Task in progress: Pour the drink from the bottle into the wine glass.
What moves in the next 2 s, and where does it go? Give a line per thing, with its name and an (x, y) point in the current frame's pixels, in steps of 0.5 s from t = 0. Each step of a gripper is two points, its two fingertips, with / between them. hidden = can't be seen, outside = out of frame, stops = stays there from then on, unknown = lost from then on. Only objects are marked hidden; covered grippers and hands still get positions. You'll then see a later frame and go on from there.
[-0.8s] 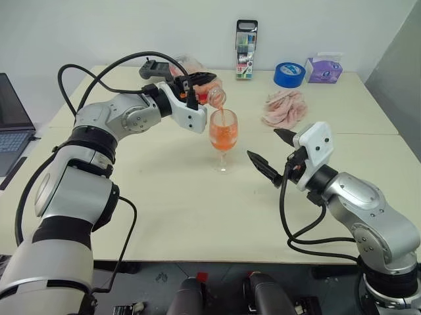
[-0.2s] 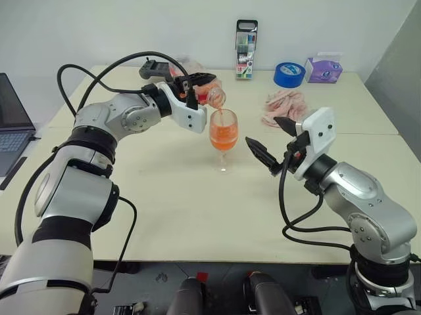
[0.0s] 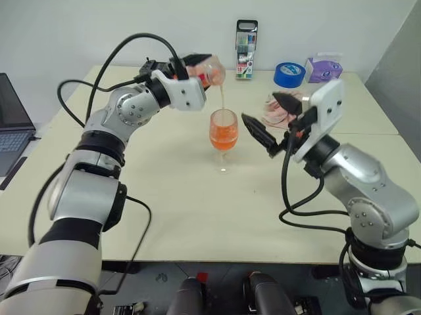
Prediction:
clear plastic bottle of orange drink: (194, 72) (140, 98) (128, 128) (130, 133) (130, 133)
left gripper: (212, 55)/(203, 79) (127, 85)/(151, 87) (112, 111)/(138, 113) (111, 114)/(148, 121) (86, 92)/(122, 102)
right gripper: (241, 114)/(272, 93) (200, 119)/(226, 91) (190, 164)/(207, 135) (198, 155)/(217, 129) (220, 143)/(240, 116)

